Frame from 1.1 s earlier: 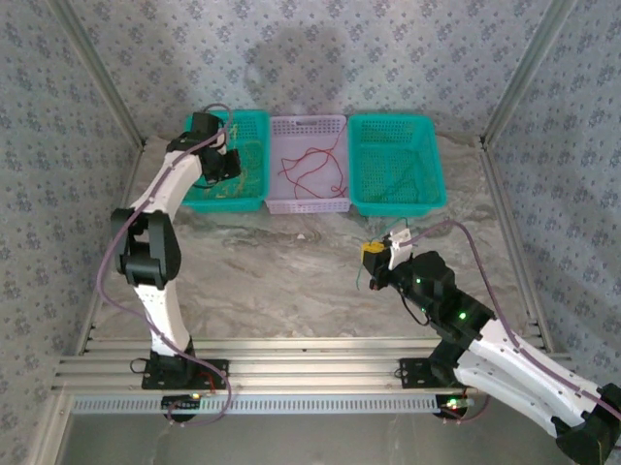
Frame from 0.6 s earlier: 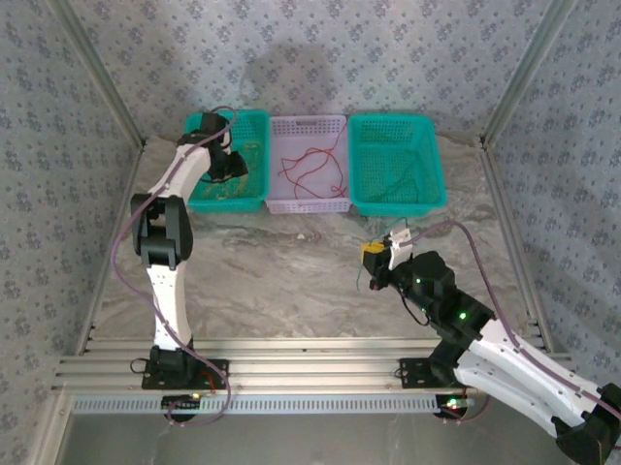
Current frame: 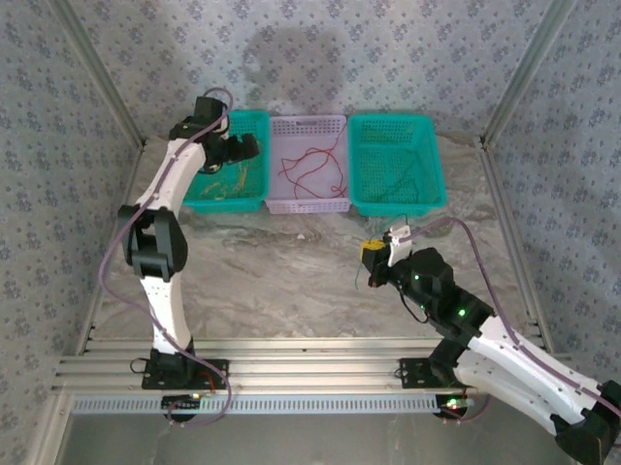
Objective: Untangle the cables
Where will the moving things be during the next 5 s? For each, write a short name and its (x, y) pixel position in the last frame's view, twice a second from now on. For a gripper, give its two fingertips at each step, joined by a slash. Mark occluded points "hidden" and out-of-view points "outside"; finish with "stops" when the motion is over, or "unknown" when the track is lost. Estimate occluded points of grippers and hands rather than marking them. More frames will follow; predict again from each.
green cable: (376, 240) (386, 233) (399, 220) (404, 198) (407, 179) (402, 171) (397, 165) (391, 167) (388, 169) stops
robot's left gripper: (222, 163)/(252, 152) (208, 146)/(243, 136) (195, 192)/(233, 183) (188, 209)/(225, 202) (182, 208)/(221, 201) stops
robot's right gripper: (363, 245)/(363, 245) (374, 240)/(374, 240) (386, 226)/(386, 226) (392, 200)/(392, 200) (405, 174)/(405, 174) (403, 153)/(403, 153) (391, 152)/(391, 152) (386, 157)/(386, 157) (382, 165)/(384, 167) (377, 162)/(387, 167) (392, 139)/(418, 147)

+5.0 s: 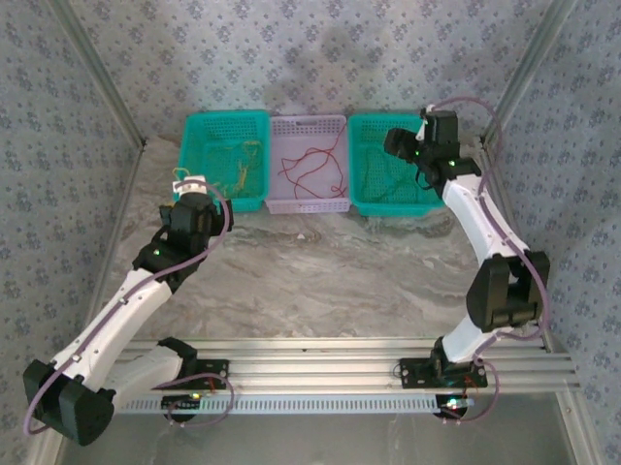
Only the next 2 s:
robot's left gripper: (179, 206)/(219, 202) (174, 209)/(214, 203) (175, 221)/(214, 217) (177, 223)/(215, 220) (157, 237)/(193, 226)
robot's right gripper: (392, 138)/(418, 146) (417, 177)/(454, 187) (437, 221)/(472, 232) (422, 225)/(455, 230) (421, 222)/(455, 226)

